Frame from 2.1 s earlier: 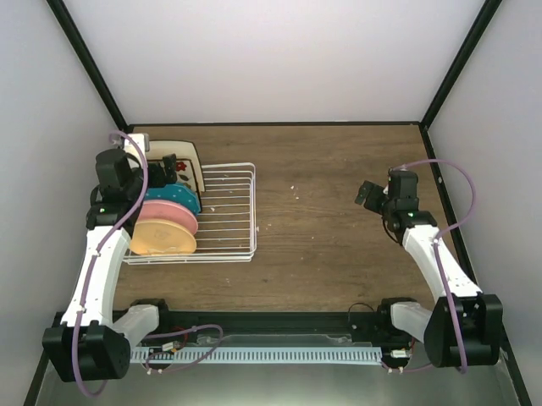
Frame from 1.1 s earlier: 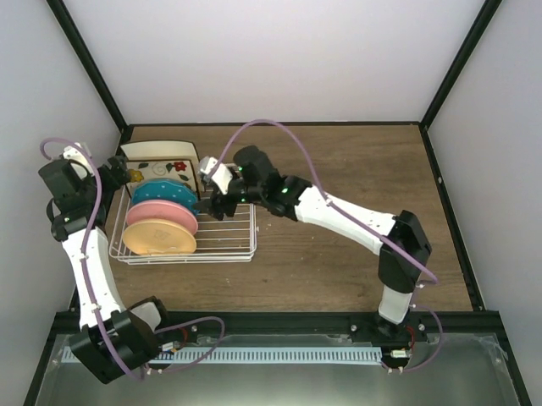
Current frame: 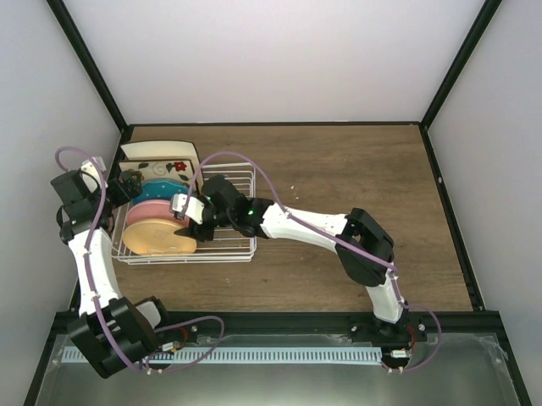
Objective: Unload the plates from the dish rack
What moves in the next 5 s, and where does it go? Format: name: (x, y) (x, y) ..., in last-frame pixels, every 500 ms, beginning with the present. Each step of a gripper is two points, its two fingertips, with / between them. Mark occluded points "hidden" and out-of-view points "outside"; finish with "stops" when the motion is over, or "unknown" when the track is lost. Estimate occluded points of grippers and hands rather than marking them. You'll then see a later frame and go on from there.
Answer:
plain light orange round plate: (159, 238) (158, 233) (157, 223) (220, 189) (336, 123) (356, 152) (368, 152) (368, 156) stops
robot's left gripper: (112, 187)/(139, 174) (116, 187)/(142, 175) (113, 180)/(139, 167) (89, 130)/(114, 117) (95, 136)/(118, 122) (103, 146)/(126, 133) (106, 153)/(129, 139) (106, 152)/(129, 139) (107, 152)/(130, 138) stops
robot's right gripper: (176, 234)/(178, 214) (173, 220)/(173, 218) (173, 200)/(174, 198) (206, 173)/(207, 171) (367, 131)/(368, 132) (377, 161)/(378, 162) (386, 168)/(388, 170) (384, 163)/(397, 179) (237, 159)/(254, 141) (195, 212)/(203, 189) (177, 211)/(182, 190)

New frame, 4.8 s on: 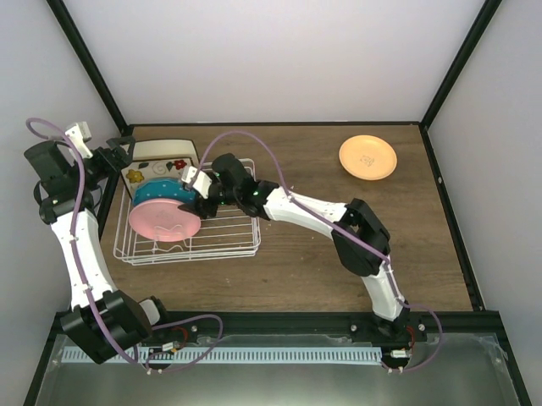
pink round plate: (164, 219) (164, 219) (165, 219) (166, 217) (166, 205) (221, 146) (333, 124) (366, 138) (368, 147) (368, 153) (369, 159)
robot's left gripper: (110, 150)/(133, 139) (112, 150)/(134, 139) (113, 150)/(135, 139) (114, 151)/(135, 140) (113, 149)/(135, 138) (97, 120)/(118, 108) (98, 121)/(118, 108) (104, 133)/(124, 121) (106, 138)/(128, 126) stops
robot's right gripper: (180, 208)/(186, 187) (176, 216)/(181, 199) (180, 217)/(184, 207) (185, 207)/(186, 203) (189, 185)/(191, 182) (231, 141)/(233, 139) (375, 113)/(376, 113) (383, 147)/(384, 148) (386, 160)/(388, 163) (381, 157)/(390, 169) (386, 160)/(398, 171)

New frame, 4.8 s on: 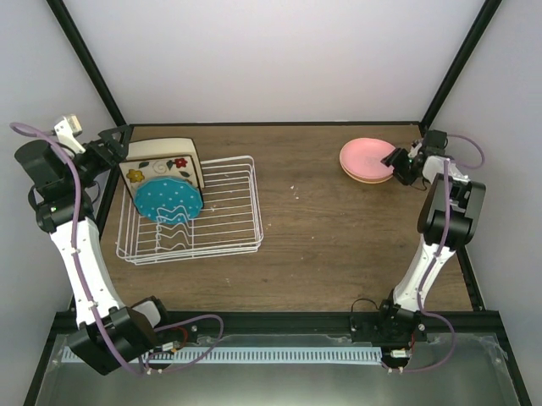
blue polka-dot plate: (169, 200) (169, 200) (169, 200) (169, 200) (169, 200) (168, 201) (172, 199) (186, 191) (261, 141) (304, 147) (305, 173)
robot's left gripper: (108, 140)/(128, 128) (109, 139)/(129, 127) (112, 141)/(132, 130) (116, 138)/(137, 129) (117, 138)/(138, 128) (123, 140)/(143, 131) (124, 140)/(145, 131) (115, 128)/(137, 119) (106, 112)/(127, 101) (110, 116)/(130, 105) (114, 123)/(134, 112)
robot's right gripper: (383, 161)/(394, 173) (391, 155)/(405, 165) (202, 187)/(211, 169) (179, 184)/(186, 166) (176, 191)/(182, 174) (179, 192)/(181, 186) (183, 191)/(185, 186) (196, 183)/(198, 178) (237, 160)/(241, 154) (342, 152)/(346, 154) (323, 170)/(327, 173)

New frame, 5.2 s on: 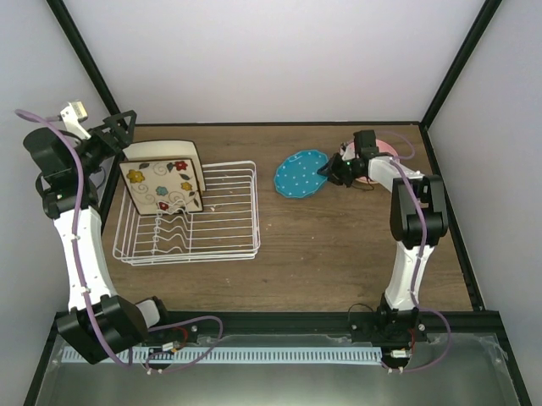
square floral plate: (163, 186) (163, 186) (163, 186) (163, 186) (163, 186) (163, 186) (163, 186) (165, 187) (174, 183) (193, 167) (244, 146)
robot's left gripper: (115, 124)/(134, 113) (116, 126)/(135, 115) (118, 128)/(137, 117) (119, 128)/(137, 118) (120, 130)/(139, 120) (121, 130)/(140, 120) (125, 135)/(142, 125) (125, 135)/(142, 125) (117, 119)/(136, 111) (116, 115)/(134, 106) (104, 94)/(122, 85)
robot's right gripper: (318, 173)/(321, 175) (314, 179)/(321, 186) (319, 183)/(333, 192) (259, 136)/(273, 128) (199, 170)/(206, 154) (187, 173)/(192, 157) (180, 169)/(182, 162) (183, 165)/(184, 163) (193, 159)/(194, 157) (218, 140)/(219, 139) (279, 108)/(280, 107)

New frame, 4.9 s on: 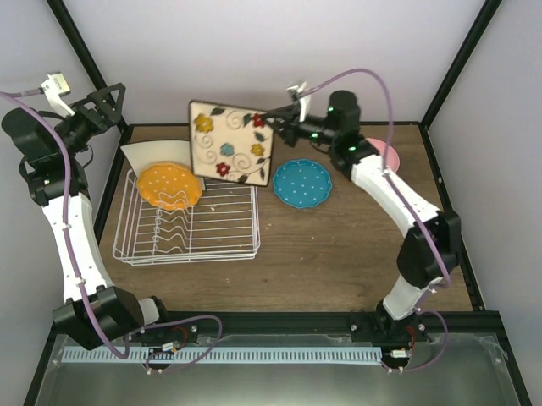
square floral plate: (230, 143) (329, 166) (373, 202) (368, 213) (371, 187) (336, 172) (315, 202) (311, 243) (308, 250) stops
robot's left gripper: (104, 94)/(122, 86) (107, 97)/(124, 88) (112, 102)/(128, 92) (115, 104)/(131, 96) (116, 105)/(132, 98) (118, 107)/(133, 100) (121, 112)/(136, 105) (126, 112)/(142, 106) (127, 114)/(143, 107) stops
robot's right gripper: (263, 115)/(264, 114) (362, 142)/(363, 143) (409, 199)/(410, 201) (405, 216)/(406, 218) (408, 184)/(409, 186) (374, 156)/(375, 158) (352, 184)/(353, 185) (340, 214)/(342, 215) (335, 223)/(337, 223) (333, 226)/(338, 230) (334, 226)/(344, 232)

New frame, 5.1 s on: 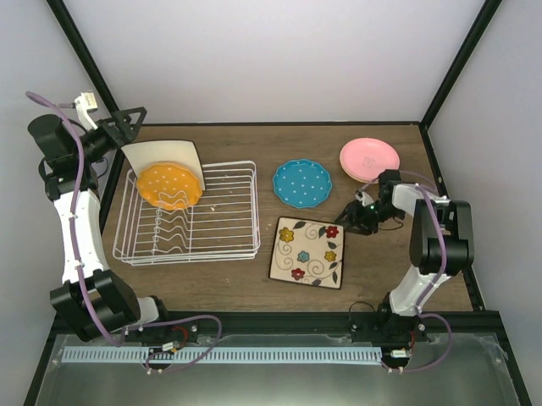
orange polka-dot plate: (169, 186) (169, 186) (169, 186) (169, 186) (169, 186) (169, 186) (171, 183) (182, 166) (214, 154) (312, 125) (303, 172)
robot's right gripper: (336, 223)/(346, 229) (331, 147)/(343, 152) (199, 162)/(206, 151) (186, 173)/(193, 161) (182, 178)/(189, 166) (186, 176)/(189, 172) (186, 174)/(189, 170) (195, 156)/(198, 151) (236, 143)/(240, 139) (343, 129)/(347, 130) (326, 170)/(329, 172)

